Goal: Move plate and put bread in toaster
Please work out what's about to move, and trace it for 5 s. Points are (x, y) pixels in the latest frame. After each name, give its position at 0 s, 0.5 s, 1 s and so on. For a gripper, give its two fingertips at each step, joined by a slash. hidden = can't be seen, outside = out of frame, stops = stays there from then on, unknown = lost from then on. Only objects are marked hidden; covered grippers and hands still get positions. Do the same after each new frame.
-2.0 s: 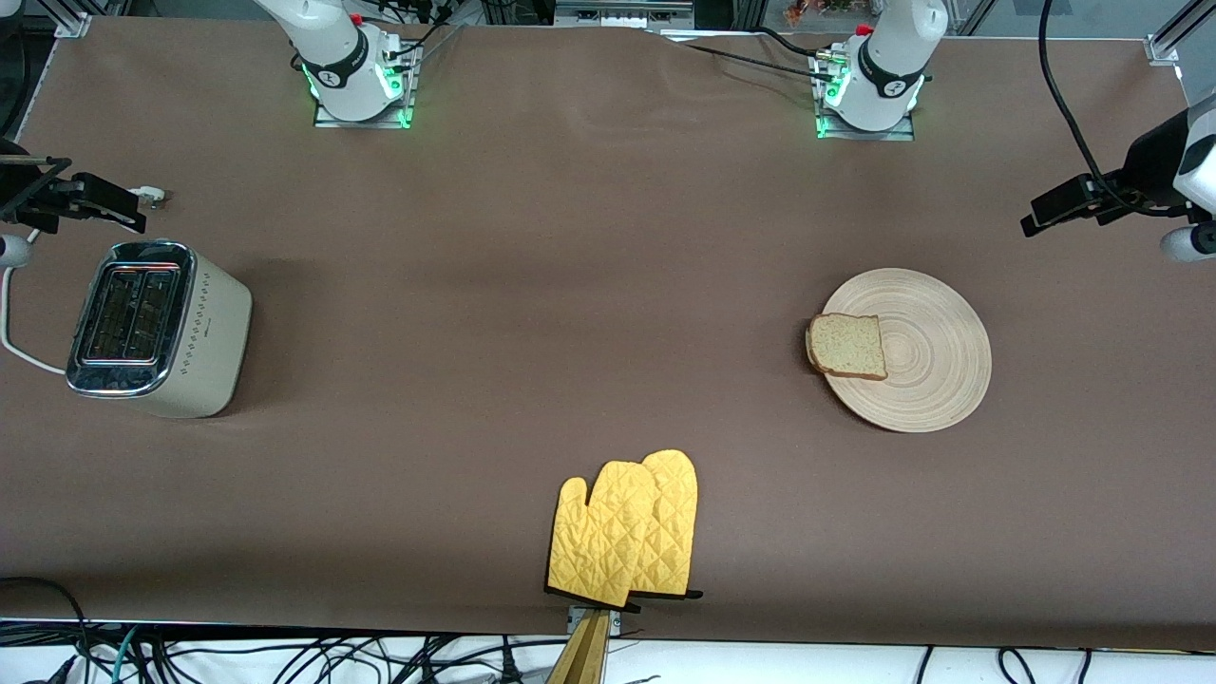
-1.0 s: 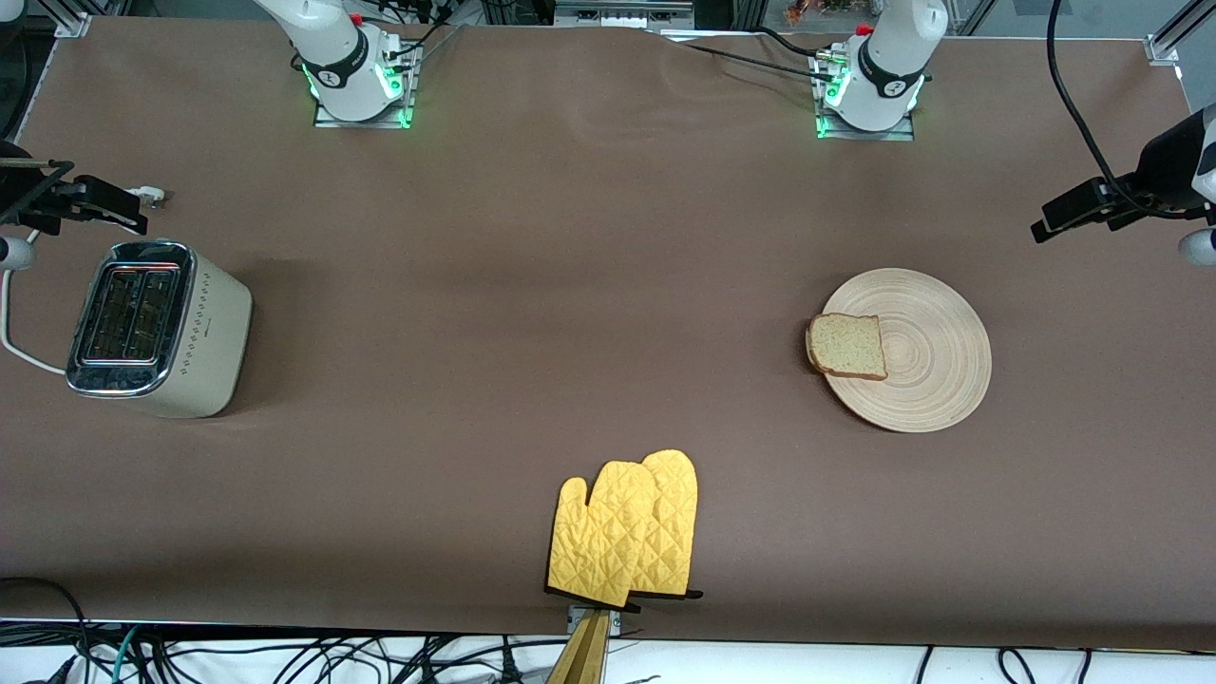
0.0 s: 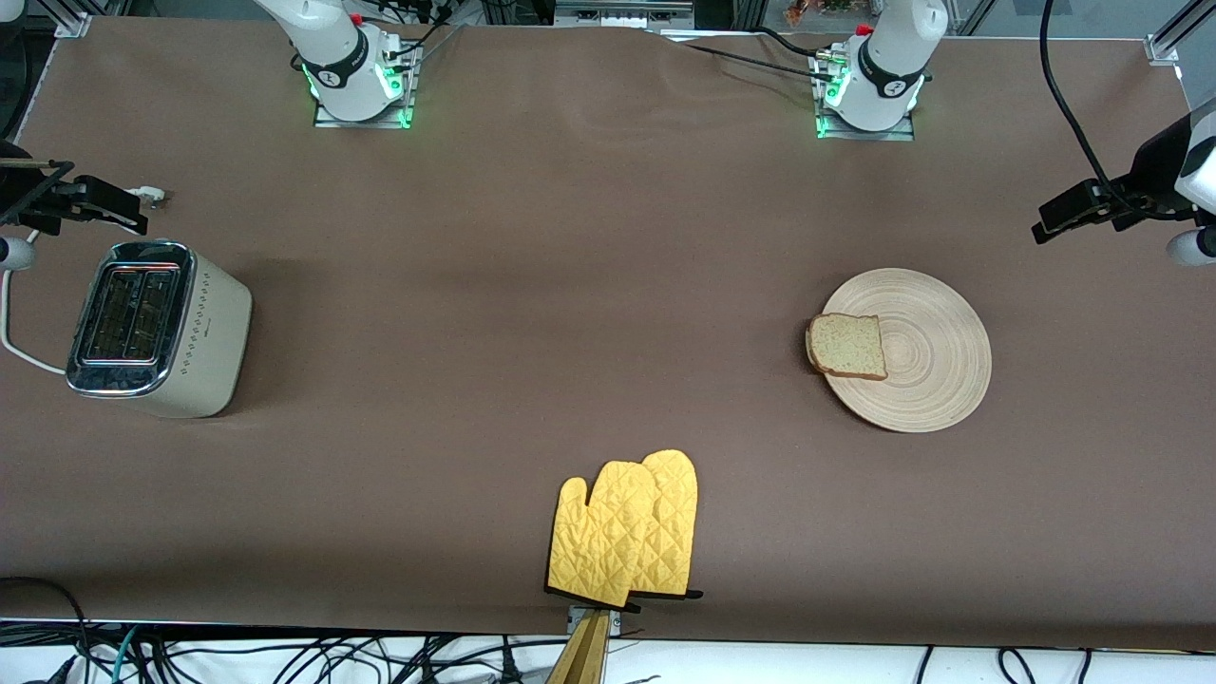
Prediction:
robot's left gripper: (1038, 235)/(1111, 223) (1038, 235)/(1111, 223) (1038, 235)/(1111, 223) (1038, 235)/(1111, 223) (1038, 235)/(1111, 223) (1038, 235)/(1111, 223) (1045, 237)/(1119, 223) (1047, 235)/(1124, 226) (1031, 238)/(1109, 238) (993, 245)/(1065, 248) (981, 260)/(1049, 263)

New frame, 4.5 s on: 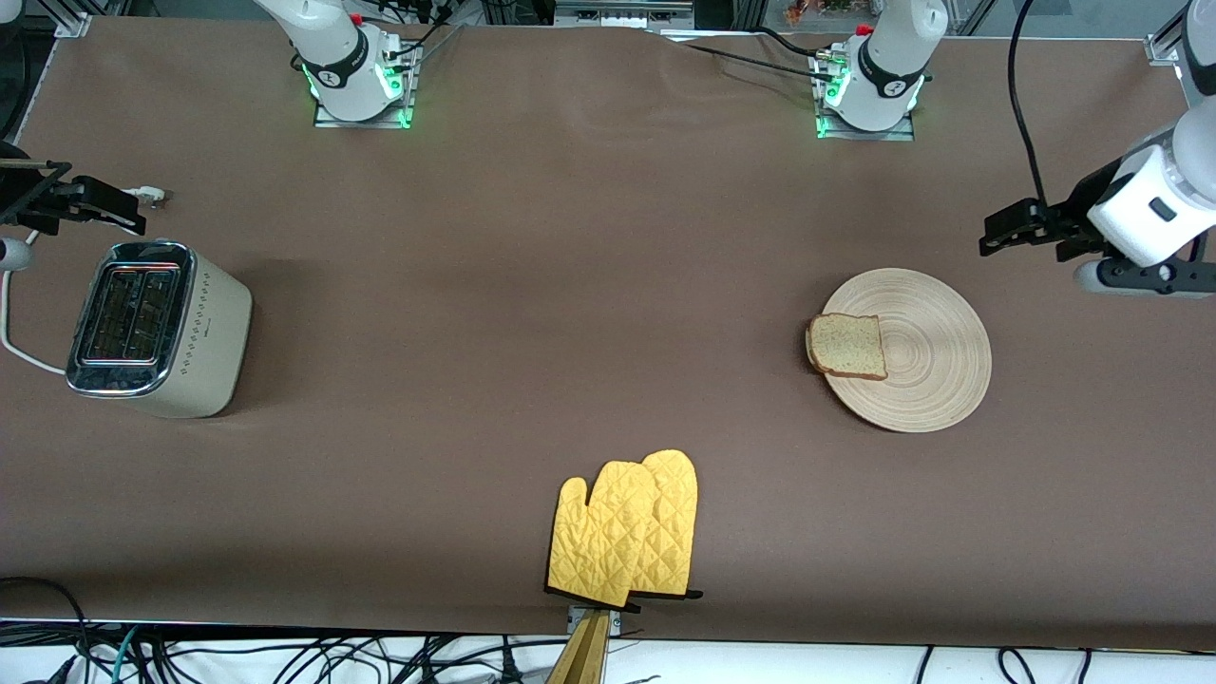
round wooden plate: (906, 350) (906, 350) (906, 350) (906, 350) (906, 350) (906, 350) (906, 350) (905, 349) (904, 349) (880, 354) (837, 364)
slice of bread: (847, 346) (847, 346) (847, 346) (847, 346) (847, 346) (847, 346) (847, 346) (846, 343) (845, 340) (822, 344) (777, 353)
robot's left gripper: (987, 247)/(1058, 251) (986, 262)/(1053, 265) (1047, 323)/(1098, 323) (1042, 337)/(1067, 342) (1005, 344)/(1015, 354) (977, 350)/(983, 362) (961, 347)/(965, 358) (952, 347)/(953, 351) (951, 348)/(952, 350) (947, 351)/(948, 353) (899, 365)/(900, 366)

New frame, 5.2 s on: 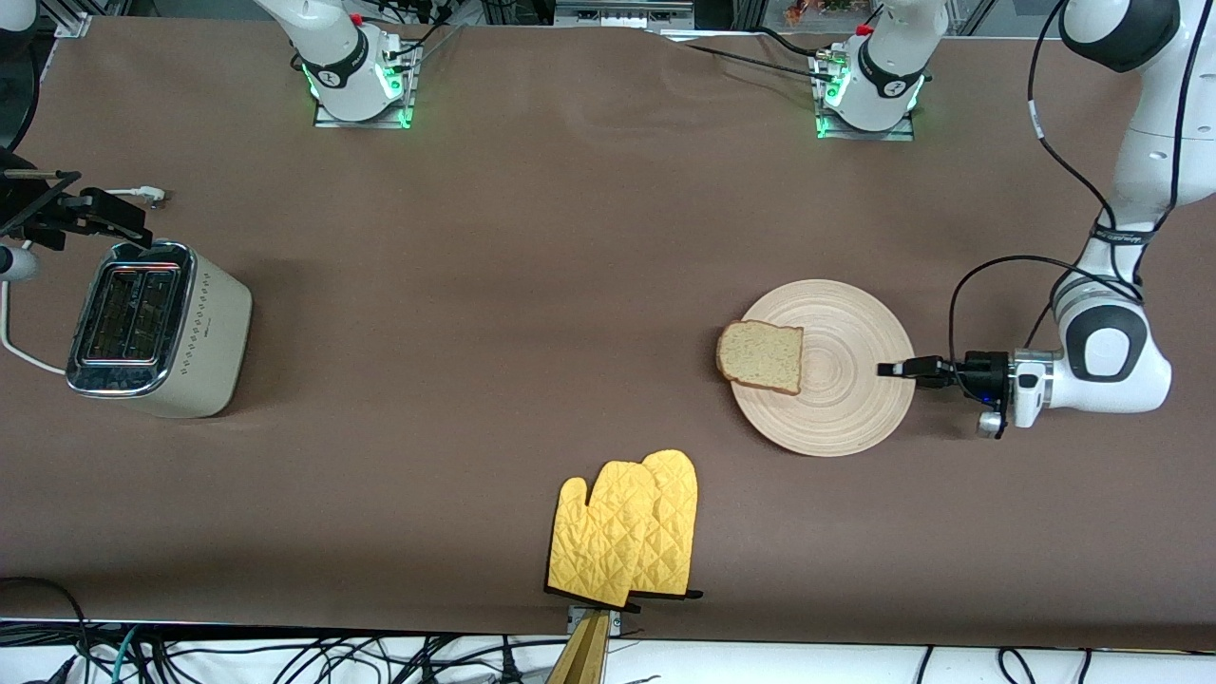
round wooden plate: (823, 367) (731, 363) (640, 357) (569, 345) stops
slice of bread: (762, 355) (674, 354) (585, 351) (515, 343) stops
robot's left gripper: (879, 369)/(879, 370) (805, 373)/(805, 374) (696, 361)/(697, 362) (621, 340)/(623, 341) (618, 339)/(620, 339) (621, 341)/(623, 342) (617, 343)/(627, 346) (668, 372)/(681, 374) (775, 364)/(793, 370) (845, 339)/(885, 347) (909, 305)/(969, 312)
robot's right gripper: (66, 243)/(145, 241) (80, 253)/(157, 251) (107, 267)/(180, 264) (149, 282)/(215, 278) (196, 298)/(256, 297) (259, 319)/(315, 320) (341, 348)/(392, 354) (398, 353)/(448, 362) (439, 358)/(488, 368) (453, 358)/(501, 368) (457, 350)/(504, 359)

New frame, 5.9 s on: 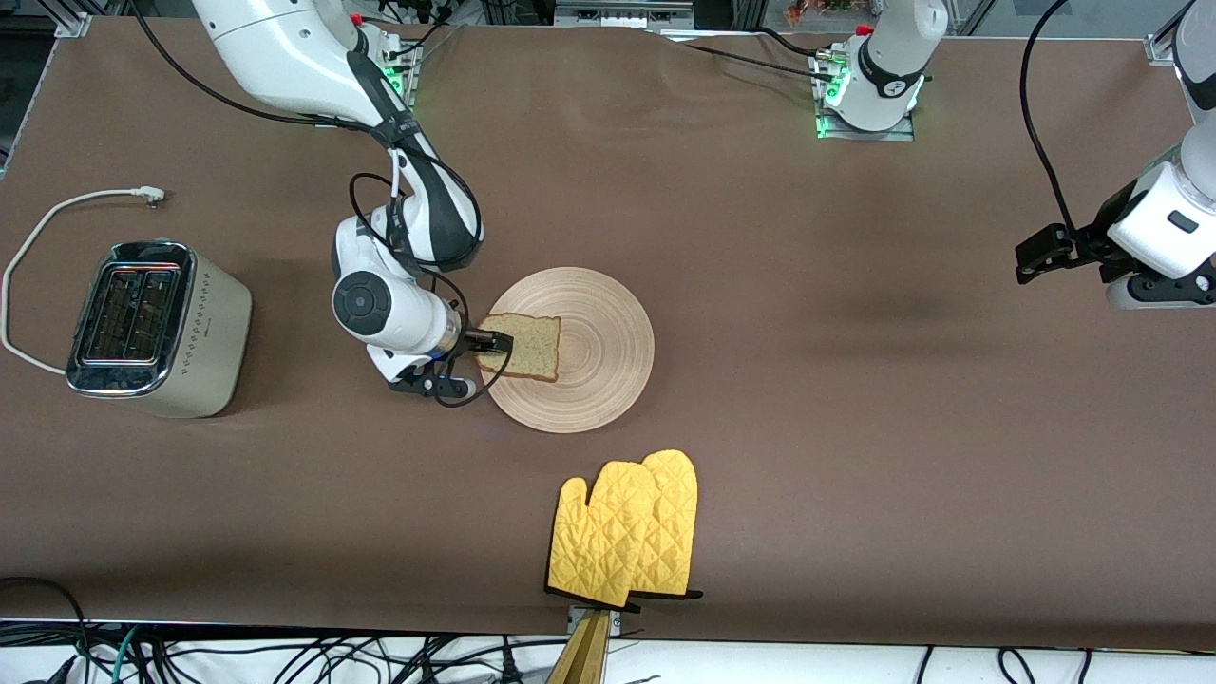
slice of bread: (519, 346) (519, 346) (519, 346) (521, 348) (524, 350) (473, 351) (371, 337) (232, 305) (130, 293) (88, 306) (65, 309)
robot's left gripper: (1021, 276)/(1098, 274) (997, 265)/(1069, 257) (995, 264)/(1068, 255) (986, 265)/(1060, 258) (983, 263)/(1057, 257) (983, 263)/(1057, 257) (990, 249)/(1065, 242) (1001, 240)/(1076, 233) stops
robot's right gripper: (455, 343)/(504, 348) (456, 344)/(503, 346) (466, 344)/(496, 346) (477, 345)/(486, 346) (483, 345)/(485, 345) (447, 344)/(449, 344) (330, 322)/(332, 322) (177, 289)/(180, 289) (68, 274)/(71, 274) (26, 293)/(30, 293) (2, 295)/(5, 295)

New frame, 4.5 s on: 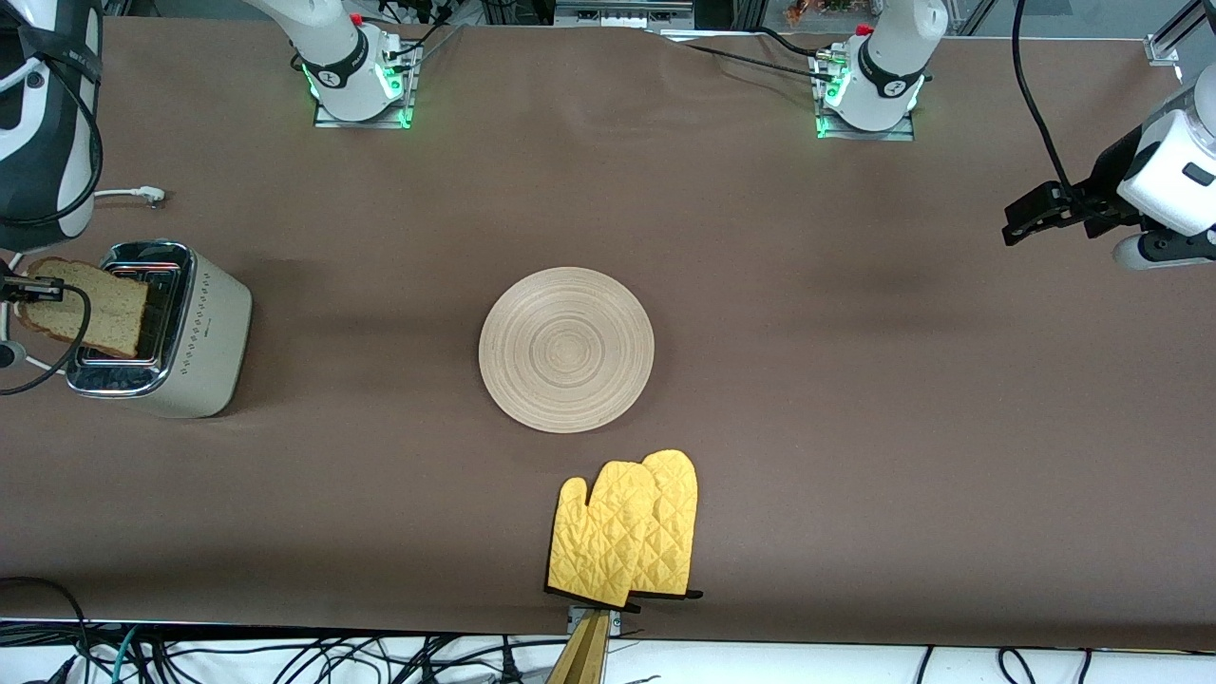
slice of bread: (85, 308) (63, 309) (49, 313) (57, 315) (64, 315) (69, 312) (76, 310) (84, 305) (92, 296) stops
robot's right gripper: (27, 294)/(30, 294) outside/(3, 295) outside outside (4, 299)/(7, 299) (13, 286)/(16, 287) (30, 282)/(34, 282) (53, 276)/(56, 276) (58, 271)/(61, 271) (53, 260)/(56, 260) (46, 261)/(49, 261)

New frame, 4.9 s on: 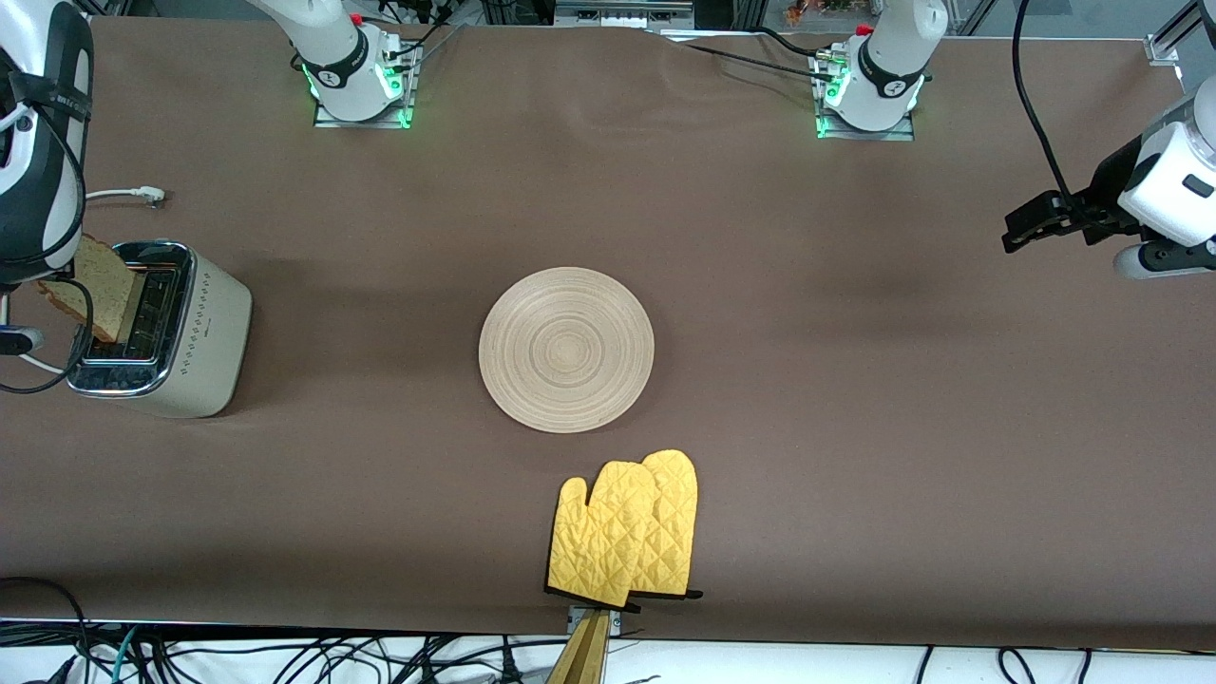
slice of bread: (87, 287) (93, 295) (98, 304) stops
robot's left gripper: (1008, 244)/(1082, 236) (1016, 246)/(1090, 237) (1016, 246)/(1090, 237) (1019, 246)/(1093, 237) (1019, 247)/(1093, 238) (1031, 249)/(1104, 238) (1051, 251)/(1124, 238) (1054, 253)/(1126, 239) stops
robot's right gripper: (48, 258)/(51, 258) (60, 276)/(63, 276) (83, 294)/(86, 294) (101, 307)/(103, 307) (75, 306)/(109, 309) outside/(73, 317) (49, 313)/(119, 311) (110, 306)/(180, 298) (136, 270)/(202, 265) (30, 245)/(104, 247) (43, 242)/(122, 243)

